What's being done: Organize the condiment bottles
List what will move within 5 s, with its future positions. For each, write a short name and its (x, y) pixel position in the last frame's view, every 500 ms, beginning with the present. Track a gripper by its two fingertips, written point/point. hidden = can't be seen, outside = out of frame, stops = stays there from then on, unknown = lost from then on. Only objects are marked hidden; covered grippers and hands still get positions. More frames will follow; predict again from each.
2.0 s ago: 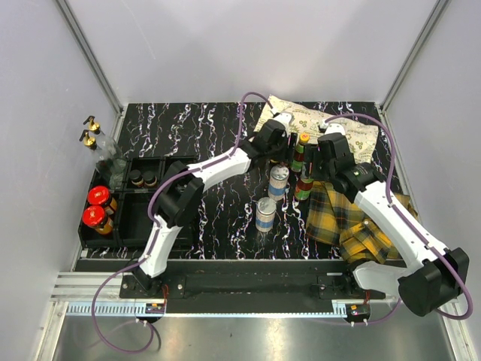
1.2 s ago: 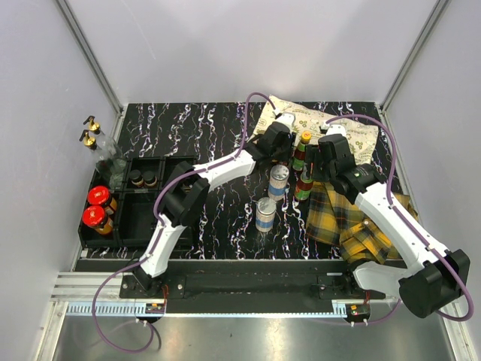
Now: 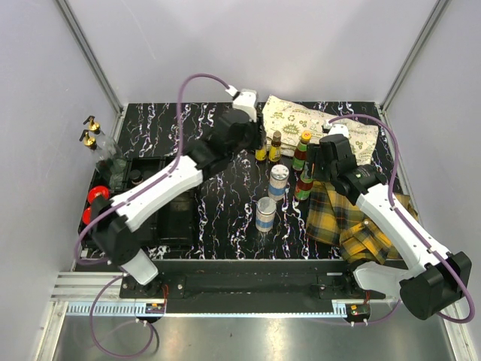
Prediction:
small dark-lidded spice jar: hidden hidden (163, 154) (152, 164) (153, 163) hidden hidden hidden hidden hidden hidden
robot's left gripper: (253, 130)/(263, 132) (195, 132)/(207, 131) (155, 144)/(165, 139) (141, 156)/(150, 151) (144, 157)/(153, 152) (148, 163)/(156, 159) (148, 161)/(157, 157) (147, 162)/(157, 157) (143, 162)/(159, 154) (140, 160)/(161, 150) (182, 149)/(207, 151)

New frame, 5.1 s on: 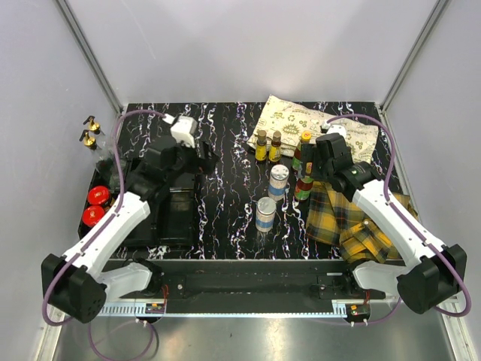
white shaker with blue label: (265, 214) (265, 214) (265, 214) (265, 214) (259, 212) (227, 193) (172, 185) hidden hidden (140, 201) (140, 201)
robot's left gripper: (194, 152)/(219, 157) (251, 185)/(269, 203) (264, 194)/(282, 212) (259, 199)/(275, 211) (255, 198)/(269, 207) (221, 181)/(238, 185) (153, 172)/(172, 166) (126, 193)/(142, 182) (119, 201)/(134, 190) (125, 198)/(139, 187) (124, 200)/(141, 185)
robot's right gripper: (301, 169)/(328, 171) (303, 172)/(330, 176) (306, 178)/(333, 182) (305, 179)/(332, 183) (305, 180)/(332, 184) (304, 181)/(331, 185) stops

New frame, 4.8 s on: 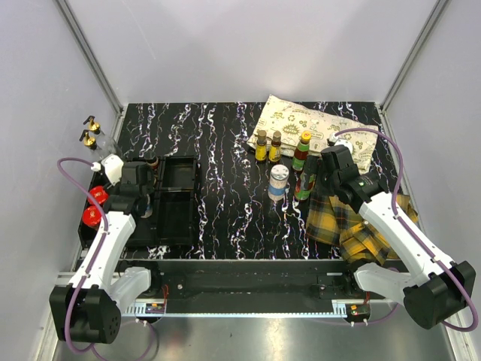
white shaker with blue label: (278, 183) (278, 183) (278, 183) (278, 183) (278, 183) (278, 183) (278, 183) (278, 183) (274, 183) (256, 169) hidden
robot's left gripper: (126, 198)/(139, 187) (121, 200)/(143, 182) (127, 171)/(152, 156) (218, 160)/(243, 165) (264, 155)/(286, 166) (272, 163)/(292, 174) (274, 166)/(292, 176) (272, 169)/(290, 179) (272, 171)/(285, 179) (238, 155)/(255, 161) (173, 175)/(192, 172)

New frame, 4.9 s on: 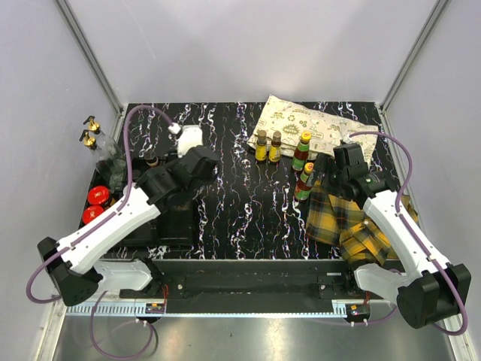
white shaker with blue label: hidden hidden (149, 203) (145, 208) (141, 214) (140, 219) (140, 220) (140, 220) (140, 220) (140, 220) hidden
robot's left gripper: (184, 170)/(203, 169) (143, 190)/(161, 182) (130, 202)/(146, 191) (120, 210)/(135, 197) (124, 216)/(137, 202) (129, 219)/(141, 205) (124, 221)/(144, 200) (114, 199)/(136, 177) (175, 163)/(202, 159) (226, 138)/(251, 141) (246, 130)/(269, 134)

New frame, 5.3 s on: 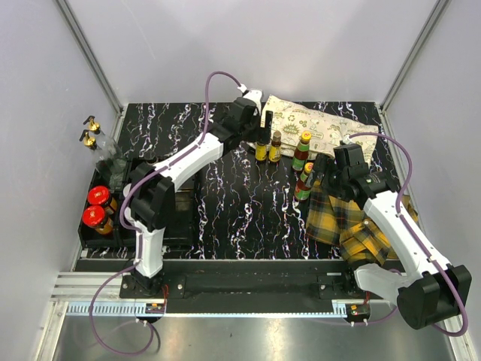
small yellow-label bottle: (261, 147) (261, 147) (261, 147) (257, 144) (235, 136) (204, 144) (179, 162) (174, 168) stops
robot's left gripper: (248, 130)/(269, 134) (251, 133)/(270, 136) (255, 132)/(267, 133) (257, 132)/(263, 133) (232, 115)/(239, 116) (186, 134)/(193, 133) (163, 150)/(170, 147) (164, 155)/(171, 153) (163, 156)/(175, 152) (153, 151)/(179, 145) (193, 128)/(220, 133)

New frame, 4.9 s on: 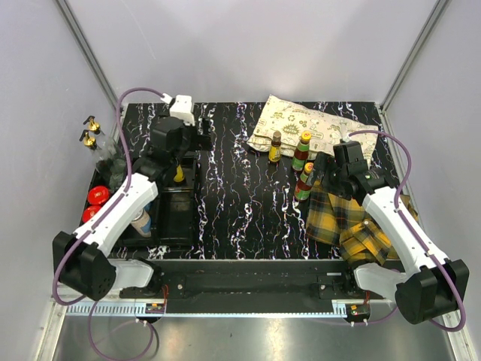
small yellow-label bottle: (275, 147) (275, 147) (275, 147) (275, 147) (266, 146) (250, 144) (231, 141) (192, 161) (183, 168) hidden hidden
robot's left gripper: (184, 129)/(211, 131) (230, 124)/(253, 131) (267, 130)/(286, 140) (270, 131)/(288, 138) (277, 133)/(282, 135) (269, 136)/(274, 138) (226, 125)/(233, 127) (184, 146)/(192, 146) (173, 153)/(180, 152) (176, 167)/(183, 165) (177, 167)/(184, 165)

